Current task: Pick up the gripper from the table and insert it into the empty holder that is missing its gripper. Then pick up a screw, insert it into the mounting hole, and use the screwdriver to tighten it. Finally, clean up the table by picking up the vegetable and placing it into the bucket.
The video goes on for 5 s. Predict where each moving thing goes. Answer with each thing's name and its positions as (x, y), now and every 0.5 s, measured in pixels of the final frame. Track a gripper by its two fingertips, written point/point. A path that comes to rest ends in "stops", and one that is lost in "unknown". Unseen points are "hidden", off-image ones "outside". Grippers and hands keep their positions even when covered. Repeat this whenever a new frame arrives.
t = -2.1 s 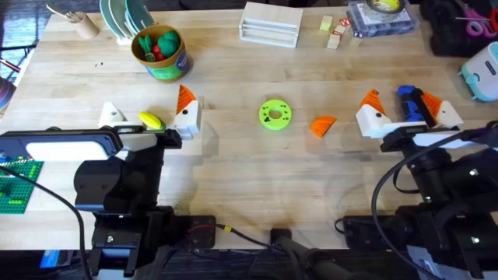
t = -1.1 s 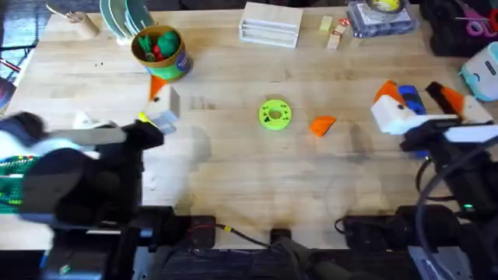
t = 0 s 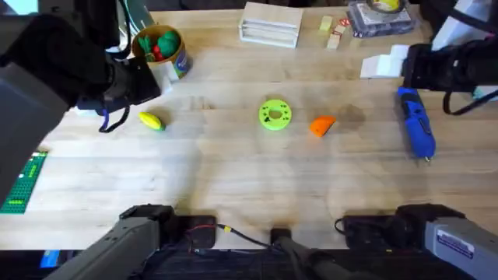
left gripper: (97, 105)/(163, 74) (117, 122)/(169, 87) (106, 103)/(172, 73) (88, 66)/(175, 54) (93, 67)/(184, 61) (97, 68)/(194, 68) (101, 73)/(196, 71) (104, 77)/(197, 73) (120, 85)/(203, 82) (142, 94)/(213, 97) (151, 95)/(220, 102)

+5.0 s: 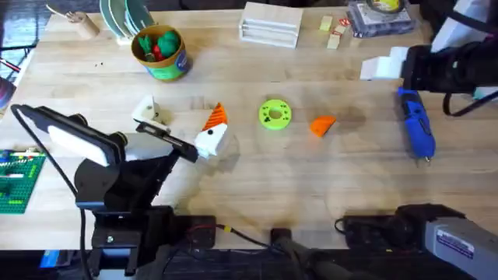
orange gripper finger: (322, 125) (322, 125) (322, 125) (322, 125) (322, 125) (322, 125) hidden hidden (320, 118) (315, 77) (263, 89)
left gripper: (151, 95)/(220, 102) (151, 95)/(220, 102) (164, 95)/(232, 111) (182, 98)/(245, 128) (190, 101)/(250, 136) (198, 105)/(254, 145) (203, 107)/(257, 152) stops
right gripper: (372, 74)/(416, 79) (372, 74)/(416, 79) (372, 74)/(416, 79) (370, 74)/(414, 79) (350, 86)/(392, 87) (321, 113)/(357, 105) (318, 125)/(345, 117) (318, 125)/(335, 124) (317, 118)/(326, 121) (311, 75)/(320, 82) (262, 86)/(269, 95)

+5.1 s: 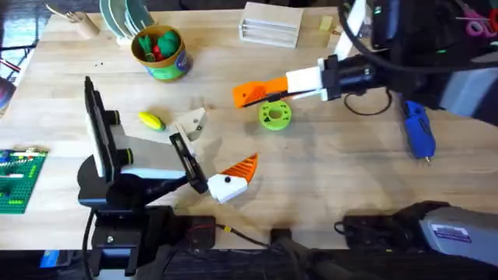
orange gripper finger: (250, 94) (236, 107) (222, 120) (217, 121) (209, 120) (201, 118) (201, 118) (206, 121) stops
left gripper: (204, 107)/(258, 153) (204, 107)/(258, 153) (204, 107)/(258, 153) (202, 107)/(257, 151) (216, 109)/(255, 148) (222, 108)/(251, 142) (223, 109)/(252, 143) (229, 113)/(255, 149) stops
right gripper: (251, 90)/(256, 100) (239, 102)/(244, 113) (227, 114)/(232, 125) (221, 114)/(227, 125) (212, 113)/(218, 124) (201, 110)/(206, 122) (200, 106)/(209, 119) (204, 101)/(221, 117) (229, 89)/(251, 103) (252, 100)/(279, 106) (260, 122)/(288, 116)

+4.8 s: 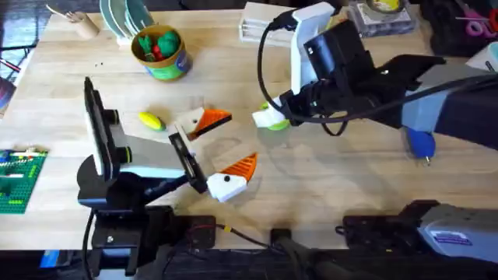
green ring-shaped screw holder: (275, 114) (275, 114) (272, 114) hidden hidden hidden (283, 116) (287, 115) stops
right gripper: (260, 119)/(289, 117) (259, 128)/(285, 114) (260, 127)/(280, 113) (262, 124)/(276, 115) (264, 122)/(272, 116) (268, 120)/(273, 117) (275, 118)/(279, 115) (277, 107)/(281, 104) (260, 83)/(264, 80) (207, 98)/(212, 95) (195, 120)/(199, 118)

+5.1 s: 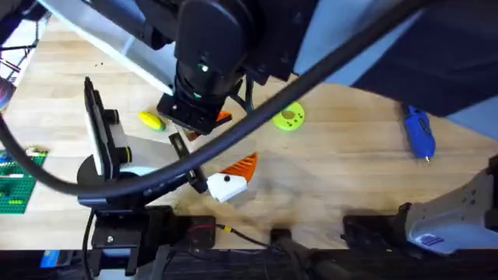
orange gripper finger: (209, 122) (209, 122) (209, 122) (209, 122) hidden hidden (209, 122) hidden hidden (210, 123) (221, 136)
small black screw: hidden hidden hidden hidden hidden hidden hidden hidden hidden (195, 121) (203, 136)
left gripper: (232, 116)/(257, 152) (232, 116)/(257, 152) (232, 116)/(257, 152) (232, 116)/(257, 152) (232, 116)/(257, 152) (232, 116)/(257, 152) (232, 116)/(257, 152) (232, 116)/(257, 152) (232, 116)/(257, 151) (233, 117)/(256, 151) (241, 129)/(247, 138)
right gripper: (195, 124)/(199, 122) (194, 123)/(198, 121) (194, 123)/(198, 121) (194, 123)/(198, 121) (193, 123)/(198, 121) (193, 123)/(198, 121) (192, 124)/(198, 121) (185, 132)/(205, 115) outside outside outside

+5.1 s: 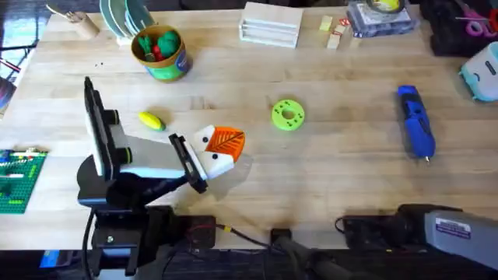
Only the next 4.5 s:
blue electric screwdriver: (417, 123) (417, 123) (417, 123) (417, 123) (415, 122) (412, 122) (430, 99) (411, 46) (329, 32) (228, 51)
right gripper: outside (447, 68)/(495, 72) (402, 106)/(453, 106) (397, 109)/(440, 110) (397, 108)/(428, 112) (397, 105)/(422, 112) (419, 79)/(442, 86) (408, 25)/(431, 28) (321, 9)/(351, 0) (205, 23)/(246, 0)

